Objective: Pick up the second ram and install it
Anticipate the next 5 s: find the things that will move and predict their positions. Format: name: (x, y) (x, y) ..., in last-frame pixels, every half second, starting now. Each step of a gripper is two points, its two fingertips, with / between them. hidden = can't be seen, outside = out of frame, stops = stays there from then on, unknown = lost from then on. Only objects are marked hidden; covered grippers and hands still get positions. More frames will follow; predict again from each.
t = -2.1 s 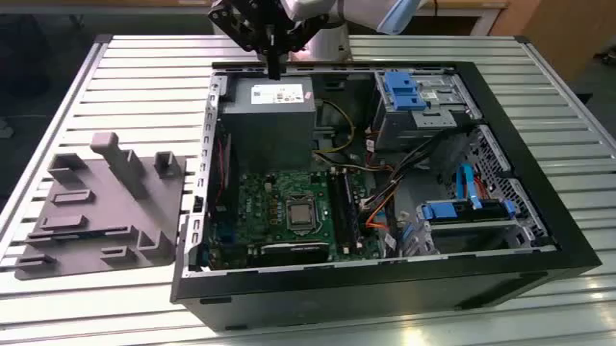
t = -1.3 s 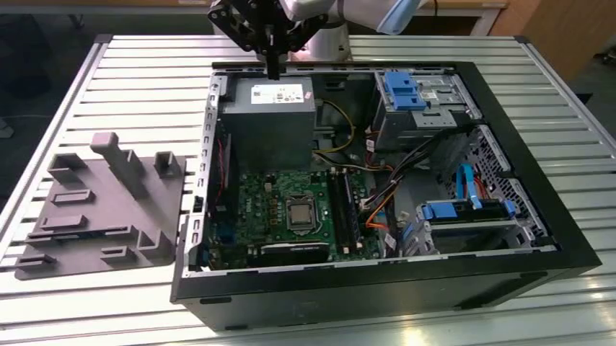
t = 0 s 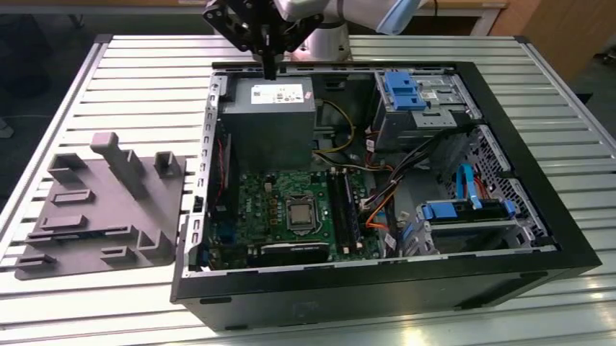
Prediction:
gripper: (272, 79)/(272, 79) (270, 79)/(270, 79) (268, 79)/(268, 79) (266, 79)/(266, 79) (265, 79)/(265, 79) (263, 79)/(263, 79) (262, 79)/(262, 79) (260, 79)/(260, 79) (258, 79)/(258, 79) stops

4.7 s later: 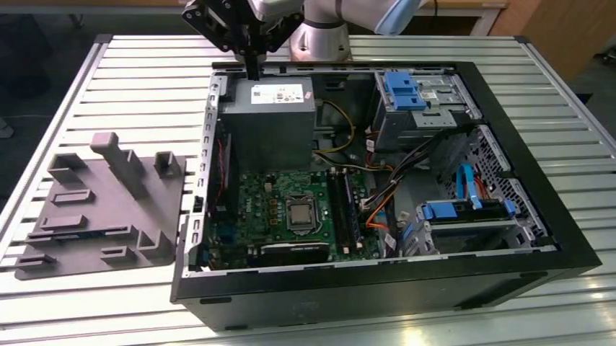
gripper: (256, 79)/(255, 79) (254, 79)/(253, 79) (252, 79)/(251, 79) (250, 79)/(249, 79) (248, 80)/(247, 80) (245, 80)/(245, 80) (242, 80)/(242, 80) (240, 80)/(239, 80) (237, 80)/(237, 80) (235, 80)/(234, 80) (232, 80)/(232, 80)

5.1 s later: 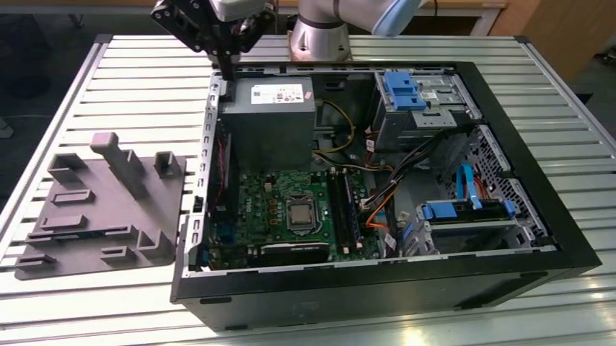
gripper: (231, 80)/(231, 80) (229, 80)/(228, 80) (226, 80)/(226, 80) (223, 80)/(223, 80) (221, 80)/(220, 80) (218, 80)/(218, 80) (216, 80)/(215, 80) (214, 80)/(213, 80) (211, 81)/(210, 81) (208, 81)/(208, 81) (206, 81)/(205, 81)

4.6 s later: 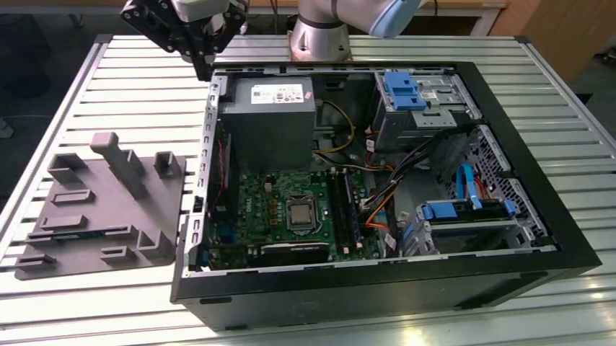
gripper: (208, 81)/(207, 81) (205, 81)/(205, 81) (202, 81)/(202, 81) (200, 81)/(200, 81) (199, 81)/(198, 81) (197, 81)/(197, 81) (195, 81)/(195, 81) (193, 81)/(193, 81) (191, 81)/(190, 81) (188, 81)/(187, 81) (185, 81)/(184, 81)

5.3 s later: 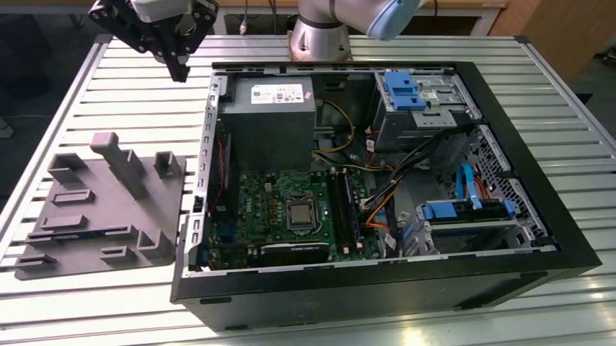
gripper: (183, 81)/(182, 81) (179, 82)/(179, 82) (177, 82)/(176, 82) (174, 82)/(174, 82) (172, 82)/(171, 82) (170, 82)/(169, 82) (168, 82)/(167, 82) (166, 83)/(165, 83) (164, 83)/(163, 83) (161, 83)/(161, 83) (158, 83)/(158, 83)

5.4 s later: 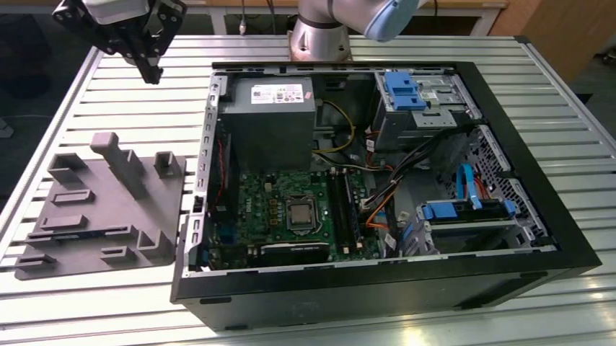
gripper: (155, 83)/(155, 83) (152, 84)/(151, 84) (149, 84)/(148, 84) (145, 84)/(145, 84) (142, 84)/(141, 84) (138, 85)/(138, 85) (135, 85)/(134, 85) (131, 85)/(130, 85) (127, 85)/(126, 85) (123, 86)/(123, 86) (119, 86)/(119, 86)

